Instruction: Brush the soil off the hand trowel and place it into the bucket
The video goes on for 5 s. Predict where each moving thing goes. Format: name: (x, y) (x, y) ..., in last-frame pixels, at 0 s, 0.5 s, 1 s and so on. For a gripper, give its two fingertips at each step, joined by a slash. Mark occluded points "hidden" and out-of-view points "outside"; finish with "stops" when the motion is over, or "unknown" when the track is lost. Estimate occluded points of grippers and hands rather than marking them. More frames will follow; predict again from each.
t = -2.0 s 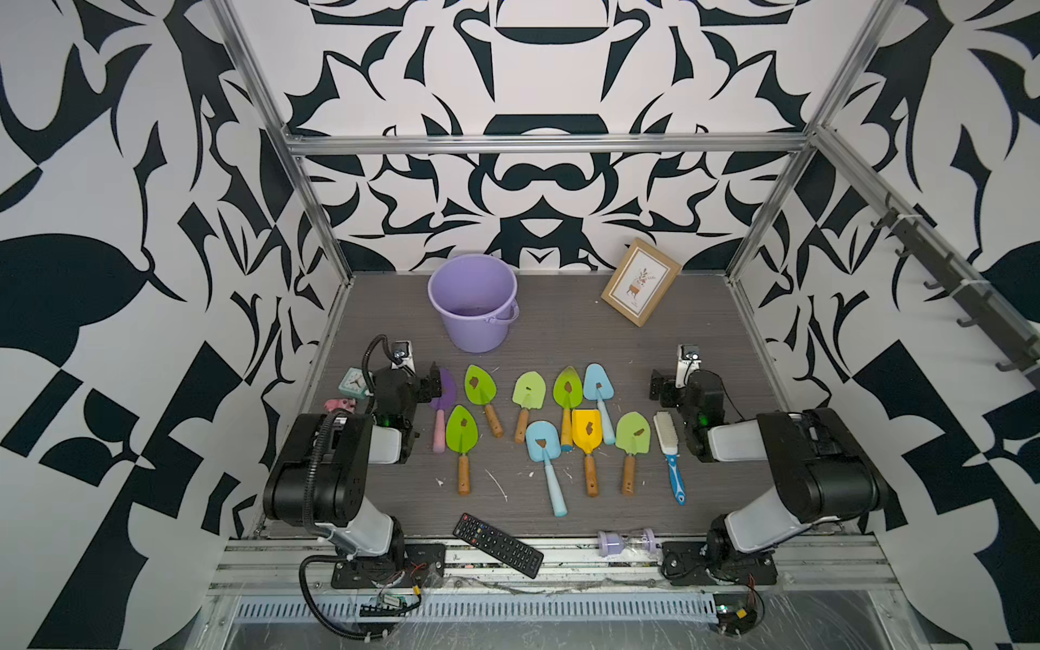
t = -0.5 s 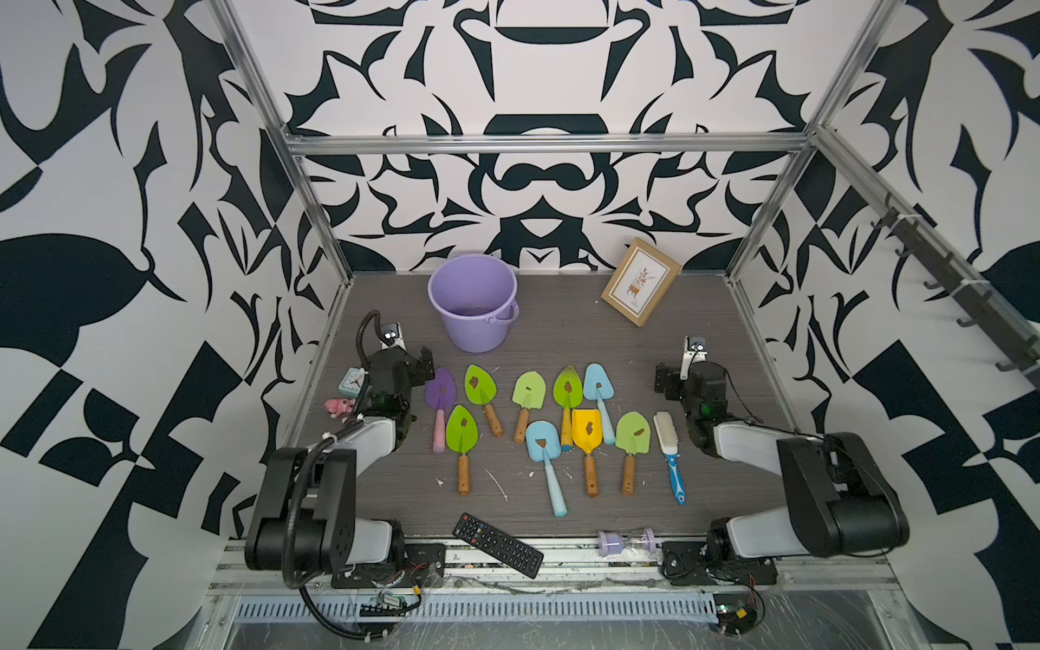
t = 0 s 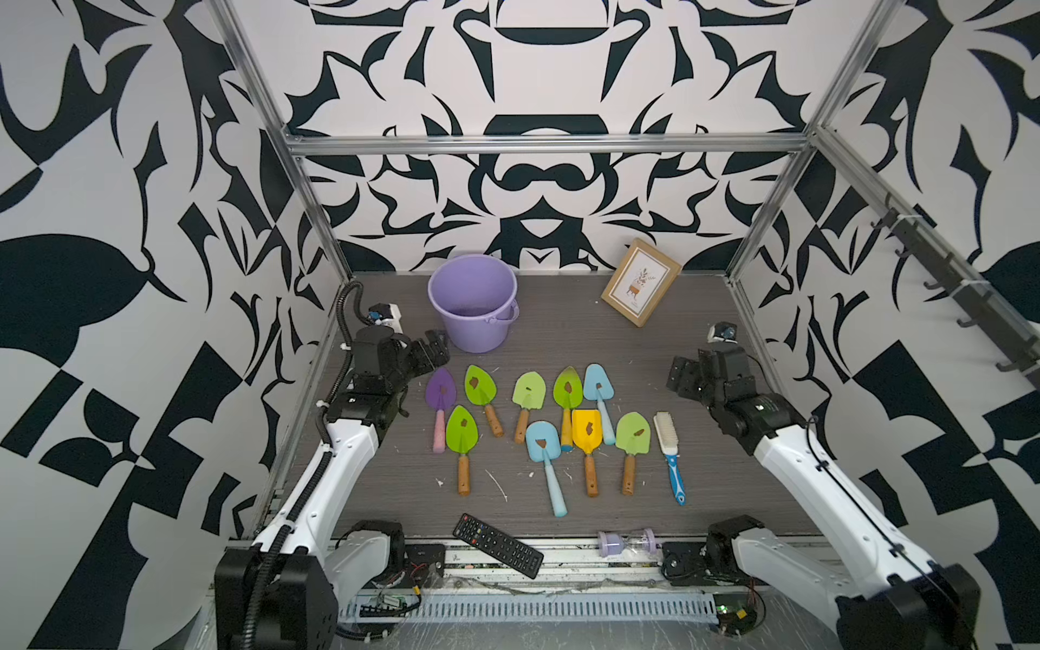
white brush with blue handle: (670, 453) (670, 453) (670, 453) (671, 450) (672, 446) (674, 441) (677, 443) (665, 411) (620, 403) (596, 403) (591, 401)
left gripper: (434, 331)/(449, 344) (488, 335)/(497, 346) (496, 336)/(505, 349) (511, 339)/(520, 353) (523, 339)/(531, 352) (531, 341)/(539, 355) (536, 345)/(544, 360) (541, 349)/(548, 363) (564, 348)/(570, 363) (579, 353)/(583, 368) (582, 356)/(584, 370)
right gripper: (670, 377)/(684, 361) (665, 439)/(686, 437) (663, 460)/(686, 457) (662, 459)/(685, 457) (664, 457)/(683, 457) (665, 455)/(680, 457) (667, 458)/(682, 459) (657, 427)/(671, 427) (617, 421)/(630, 418) (595, 421)/(608, 418) (589, 420)/(601, 416)

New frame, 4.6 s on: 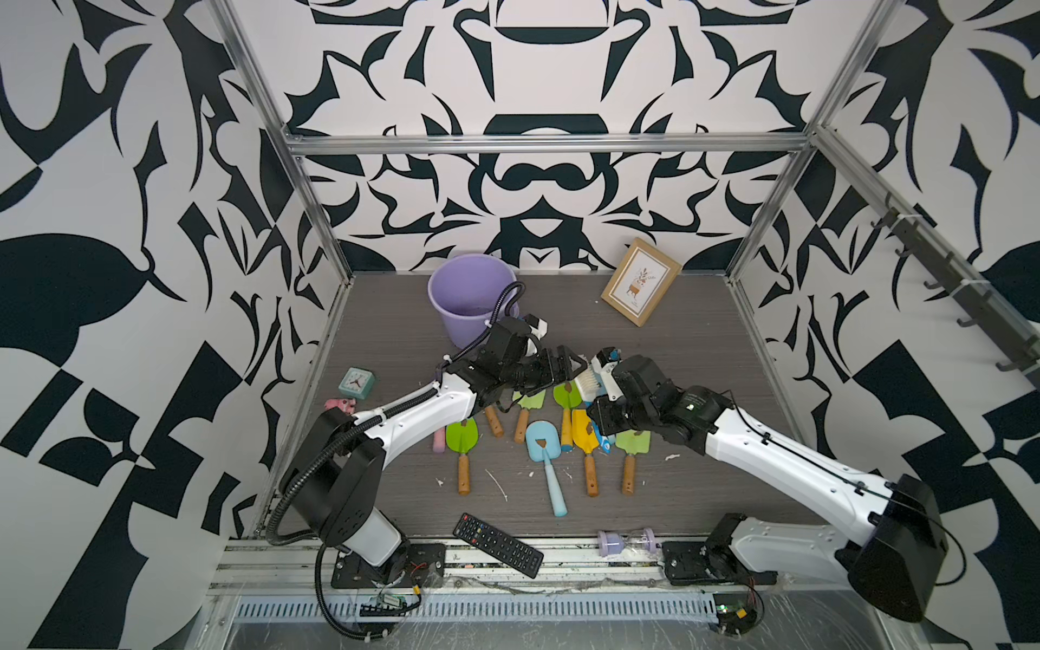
white brush with blue handle: (593, 403) (590, 401) (587, 398) (585, 395) (579, 375) (576, 351) (578, 347) (577, 344) (577, 346) (586, 348) (598, 364)
left gripper: (582, 354)/(585, 369) (582, 356)/(584, 370) (582, 357)/(583, 372) (582, 358)/(582, 369) (577, 342)/(577, 351) (569, 318)/(571, 326) (572, 314)/(574, 322) (572, 312)/(574, 320) (574, 311)/(574, 321) (574, 310)/(576, 323) (579, 324)/(585, 339)
right gripper: (591, 421)/(605, 418) (588, 419)/(601, 416) (585, 418)/(597, 414) (581, 412)/(595, 411) (580, 386)/(593, 393) (595, 358)/(605, 371) (595, 354)/(603, 367) (596, 356)/(605, 370) (586, 375)/(596, 388) (591, 382)/(601, 389) (602, 395)/(611, 397)

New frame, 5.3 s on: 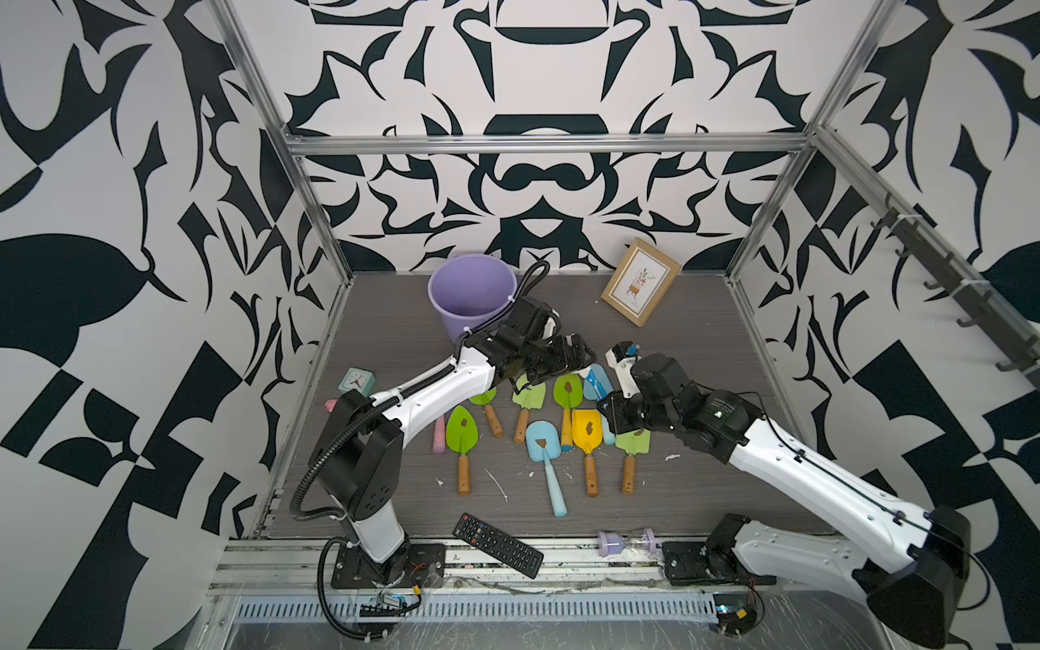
white brush with blue handle: (595, 382) (591, 379) (586, 373) (577, 361) (577, 361) (574, 364) (574, 364) (574, 361) (575, 362) (584, 381) (588, 389)
left gripper: (590, 346)/(593, 361) (590, 344)/(591, 359) (588, 344)/(589, 354) (585, 336)/(585, 344) (587, 338)/(587, 346) (585, 341)/(585, 349) (582, 338)/(582, 347) (580, 335)/(580, 345) (582, 335)/(580, 346) (531, 321)/(538, 336) (460, 403)/(477, 407)
right gripper: (598, 406)/(609, 403) (593, 409)/(606, 406) (582, 401)/(597, 402) (585, 375)/(595, 387) (580, 382)/(590, 392) (570, 377)/(582, 387) (570, 374)/(582, 383) (570, 370)/(582, 381) (572, 370)/(583, 379) (580, 389)/(592, 394) (584, 396)/(595, 400)

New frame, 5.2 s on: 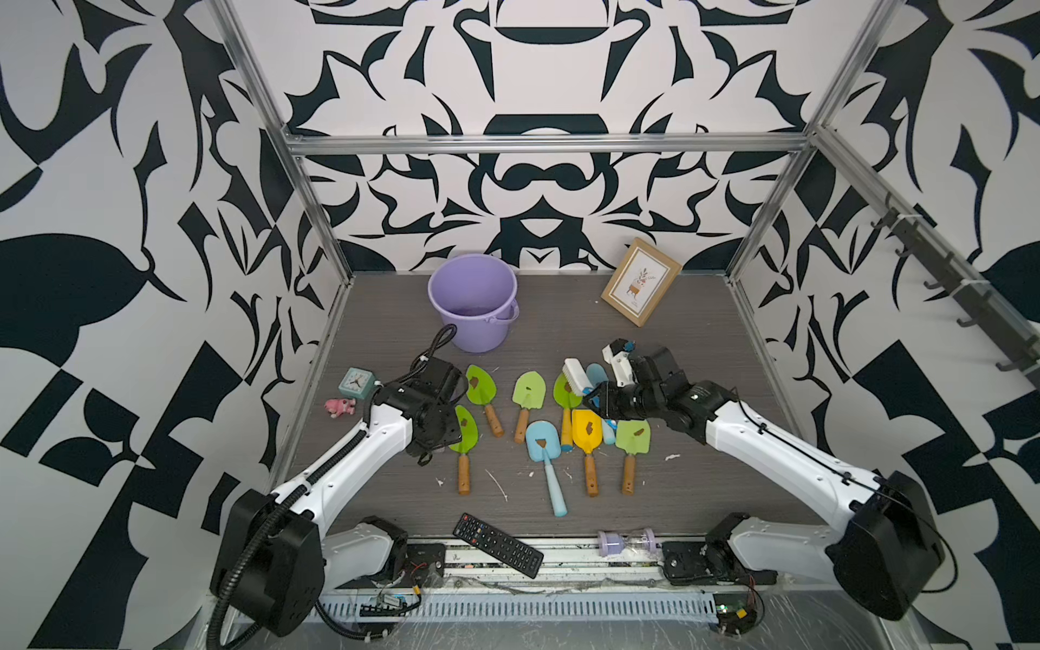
white brush with blue handle: (590, 392) (586, 388) (583, 385) (581, 385) (580, 385) (575, 383) (562, 390) (547, 396) (526, 401) (514, 401) (511, 400)
purple trowel with pink handle: hidden hidden (440, 406) (437, 406) (437, 405) (436, 383) (461, 396) (471, 407) stops
left gripper: (431, 442)/(452, 440) (429, 439)/(451, 437) (427, 435)/(450, 434) (428, 435)/(443, 435) (429, 434)/(442, 434) (431, 413)/(444, 413) (450, 434)/(465, 434) (458, 440)/(472, 440) stops
right gripper: (585, 398)/(596, 401) (582, 395)/(593, 399) (579, 392)/(590, 396) (578, 392)/(590, 396) (577, 392)/(588, 396) (572, 390)/(583, 395) (562, 400)/(574, 396) (552, 409)/(563, 404) (531, 414)/(542, 409) (519, 414)/(530, 408) (514, 413)/(526, 407)

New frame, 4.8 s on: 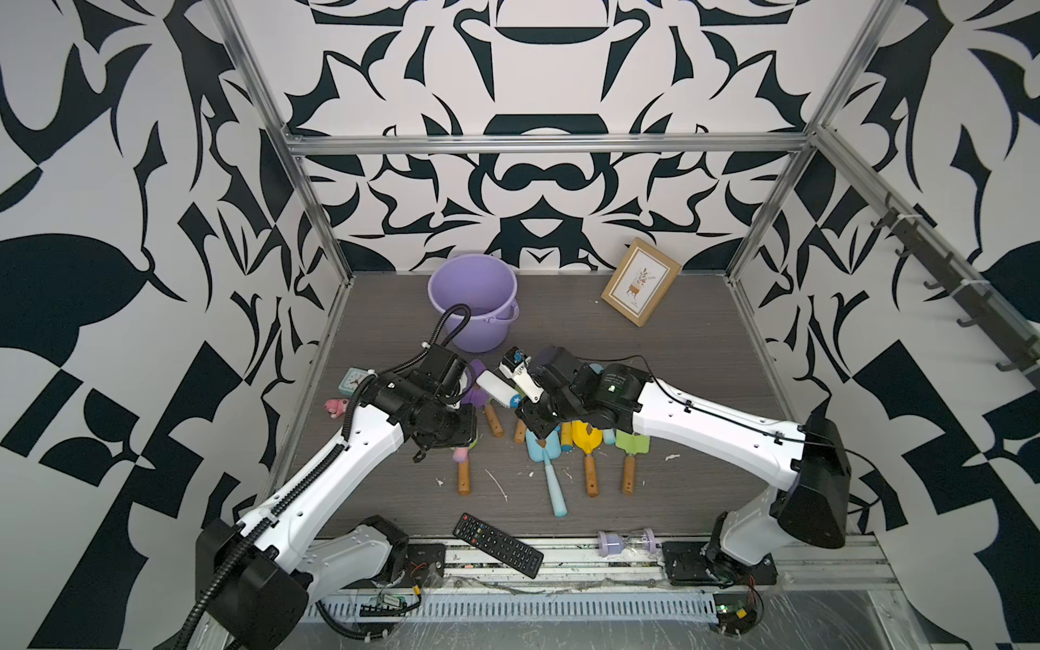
white brush with blue handle: (514, 401) (507, 399) (505, 402) (505, 408) (514, 405) (523, 402) (522, 405) (524, 402) (534, 392) (546, 379) (550, 362)
purple trowel with pink handle: (470, 406) (468, 406) (468, 406) (469, 417) (471, 425) (474, 428) (478, 432) (481, 432) (494, 413) (513, 384) (513, 374)
left gripper: (458, 439)/(473, 439) (457, 439)/(472, 439) (458, 439)/(472, 439) (458, 447)/(473, 447) (459, 455)/(474, 455) (461, 459)/(475, 459) (464, 460)/(479, 460) (466, 461)/(481, 461) (490, 443)/(499, 447) (524, 412)/(525, 422) (520, 399)/(521, 408)
right gripper: (517, 414)/(528, 408) (511, 412)/(522, 405) (506, 415)/(518, 409) (505, 420)/(517, 414) (513, 417)/(524, 412) (521, 413)/(533, 408) (521, 415)/(532, 410) (524, 413)/(535, 408) (534, 403)/(546, 399) (543, 390)/(554, 387) (547, 372)/(558, 370)

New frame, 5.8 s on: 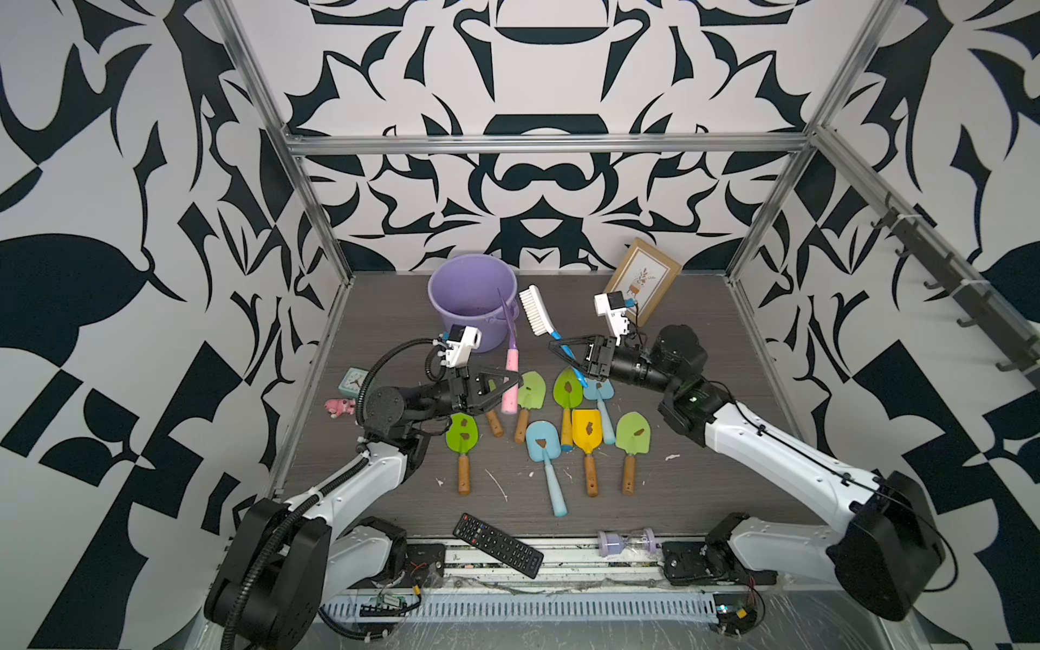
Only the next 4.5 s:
white brush with blue handle: (556, 336) (544, 355) (533, 374) (535, 369) (558, 374) stops
purple trowel with pink handle: (512, 357) (506, 362) (501, 367) (504, 370) (487, 337) (476, 317) (467, 304) (461, 296) hidden hidden
left gripper: (515, 379)/(515, 387) (513, 381)/(513, 389) (512, 383)/(512, 392) (514, 387)/(514, 396) (498, 361)/(498, 370) (480, 340)/(485, 347) (464, 323)/(473, 325) (452, 309)/(467, 309) (460, 307)/(477, 311) (504, 317)/(502, 343)
right gripper: (554, 344)/(564, 343) (542, 366)/(553, 364) (530, 387)/(543, 385) (532, 383)/(545, 381) (553, 389)/(565, 385) stops

